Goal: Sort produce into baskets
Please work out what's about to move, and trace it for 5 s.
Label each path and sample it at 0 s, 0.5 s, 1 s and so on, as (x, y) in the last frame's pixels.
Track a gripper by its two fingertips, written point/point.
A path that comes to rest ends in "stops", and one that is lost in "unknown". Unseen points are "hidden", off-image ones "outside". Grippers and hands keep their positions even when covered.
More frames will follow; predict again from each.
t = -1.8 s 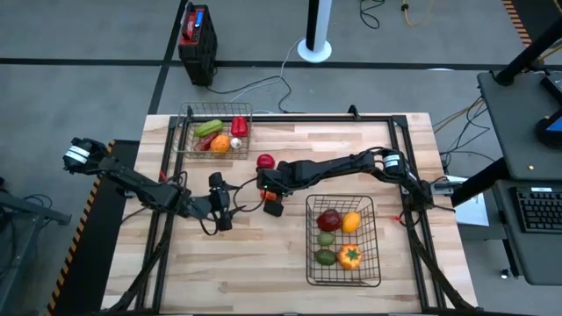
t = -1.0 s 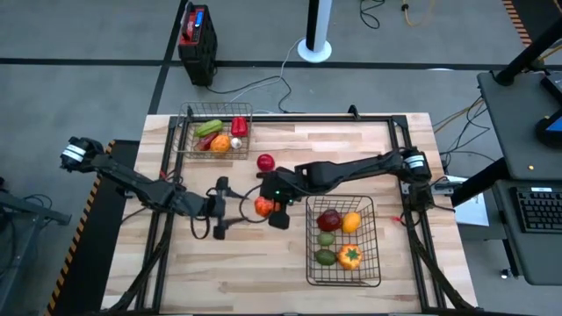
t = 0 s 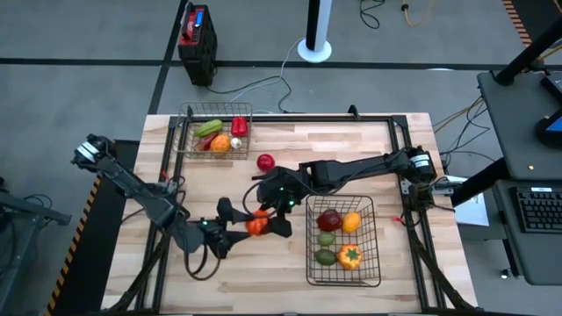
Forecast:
orange ribbed pumpkin: (257, 223) (256, 225) (256, 225) (254, 225) (251, 210) (256, 216) (256, 213) (256, 213) (256, 209) (258, 209) (264, 205)
robot's left gripper: (255, 219)/(252, 233) (255, 221)/(253, 236) (255, 222)/(253, 234) (254, 221)/(252, 234) (248, 203)/(250, 219) (253, 209)/(252, 222) (252, 206)/(249, 217) (253, 209)/(249, 217) (255, 204)/(251, 211) (260, 204)/(256, 212) (258, 198)/(254, 214)
robot's right gripper: (261, 232)/(260, 213) (260, 236)/(257, 216) (260, 235)/(257, 215) (261, 230)/(262, 212) (272, 218)/(271, 192) (277, 229)/(278, 206) (282, 236)/(285, 213) (268, 232)/(271, 207) (263, 224)/(265, 199) (262, 221)/(263, 198) (263, 217)/(265, 195)

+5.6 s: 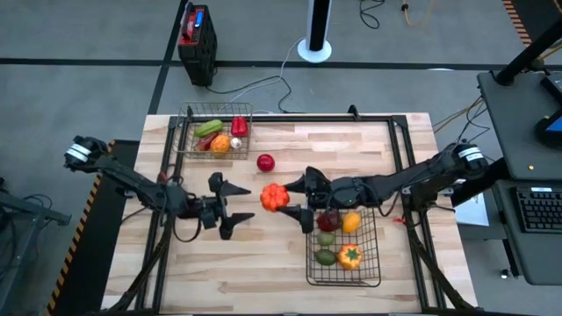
orange ribbed pumpkin: (275, 197) (272, 197) (269, 196) (266, 196) (249, 163) (227, 143) (213, 131) hidden (217, 132) stops
robot's left gripper: (251, 194)/(254, 215) (265, 193)/(269, 209) (267, 194)/(270, 207) (266, 192)/(270, 206) (248, 159)/(255, 172) (227, 126)/(233, 140) (210, 117)/(217, 129) (210, 119)/(217, 130) (214, 114)/(222, 127) (214, 114)/(223, 128) (239, 139)/(244, 155)
robot's right gripper: (276, 205)/(280, 187) (269, 208)/(270, 192) (269, 208)/(270, 194) (269, 209)/(271, 193) (272, 207)/(273, 190) (272, 209)/(274, 191) (272, 210)/(275, 192) (273, 210)/(276, 193) (272, 209)/(276, 191) (273, 209)/(276, 191) (274, 199)/(283, 181)

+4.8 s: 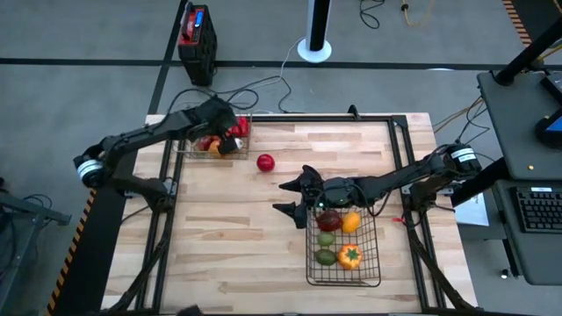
red tomato: (265, 162) (265, 162) (265, 162) (265, 162) (265, 162) hidden hidden hidden (276, 213) (298, 230) (311, 249)
robot's left gripper: (225, 119)/(232, 134) (238, 161)/(240, 179) (223, 166)/(230, 187) (223, 165)/(229, 185) (223, 164)/(230, 184) (223, 163)/(230, 184) (223, 163)/(230, 184) (223, 163)/(230, 184) (223, 163)/(231, 183) (224, 164)/(231, 184) (244, 187)/(245, 210)
robot's right gripper: (273, 204)/(278, 187) (277, 181)/(291, 164) (262, 169)/(276, 155) (260, 163)/(274, 150) (259, 164)/(273, 152) (258, 168)/(271, 155) (258, 172)/(271, 159) (259, 173)/(269, 161) (260, 197)/(266, 181) (303, 251)/(306, 230) (317, 258)/(321, 235)

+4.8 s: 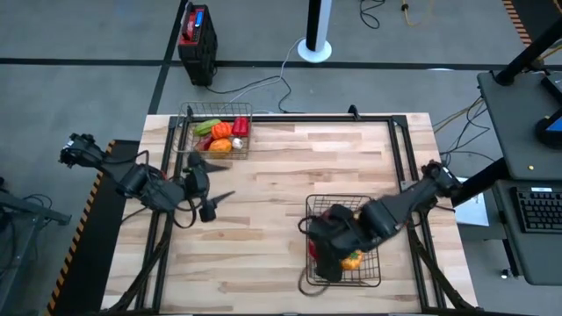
red tomato: (321, 247) (297, 253) (303, 233) (312, 220) (311, 222) (306, 222) (297, 218) (288, 215) (292, 212) (298, 212) (306, 218)
robot's left gripper: (229, 169)/(234, 190) (255, 213)/(250, 237) (262, 222)/(256, 244) (273, 207)/(273, 232) (284, 203)/(278, 228) (290, 201)/(281, 221) (291, 199)/(281, 217) (290, 204)/(278, 222) (290, 200)/(279, 218) (292, 194)/(281, 216) (285, 200)/(272, 224)
robot's right gripper: (321, 261)/(326, 239) (301, 265)/(301, 238) (300, 250)/(294, 225) (316, 228)/(314, 201) (307, 235)/(306, 208) (302, 228)/(303, 202) (287, 221)/(293, 197) (281, 221)/(289, 200) (284, 216)/(293, 197) (295, 209)/(305, 193) (293, 226)/(301, 204)

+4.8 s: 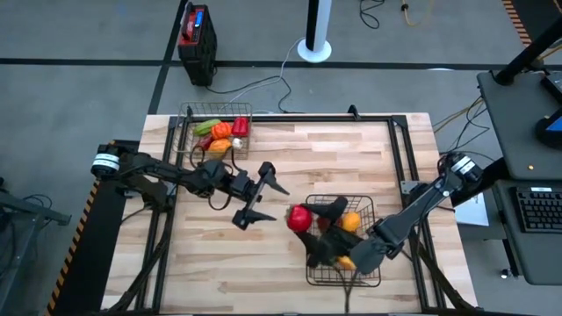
red tomato: (299, 218) (317, 218) (318, 210) (316, 207) (315, 206) (316, 206) (316, 205) (317, 205) (318, 202) (318, 201) (321, 212)
robot's left gripper: (289, 195)/(277, 219) (285, 201)/(271, 224) (280, 192)/(285, 213) (288, 199)/(294, 216) (305, 192)/(312, 206) (307, 196)/(313, 207) (308, 198)/(314, 208) (309, 197)/(313, 205) (310, 195)/(314, 202) (309, 191)/(313, 199) (313, 200)/(312, 208)
robot's right gripper: (292, 223)/(301, 203) (307, 233)/(314, 207) (315, 228)/(316, 201) (311, 217)/(314, 191) (310, 218)/(313, 192) (309, 217)/(312, 192) (307, 216)/(311, 191) (304, 219)/(308, 192) (303, 219)/(308, 192) (315, 208)/(328, 188) (333, 212)/(349, 194)

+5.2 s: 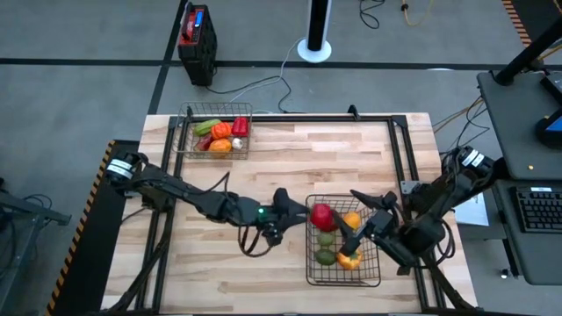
red tomato: (321, 216) (334, 260) (339, 269) stops
robot's left gripper: (311, 210)/(308, 217) (309, 213)/(304, 221) (305, 213)/(301, 223) (295, 220)/(290, 234) (287, 208)/(285, 223) (264, 171)/(266, 186) (235, 154)/(238, 169) (211, 153)/(215, 167) (217, 165)/(220, 177) (218, 163)/(222, 173) (219, 163)/(223, 173)
robot's right gripper: (333, 210)/(350, 191) (333, 210)/(350, 190) (332, 211)/(349, 191) (306, 231)/(314, 206) (289, 216)/(295, 191) (302, 202)/(306, 176) (334, 182)/(339, 158) (359, 175)/(363, 152) (374, 174)/(377, 153) (368, 177)/(372, 156) (363, 179)/(367, 158)

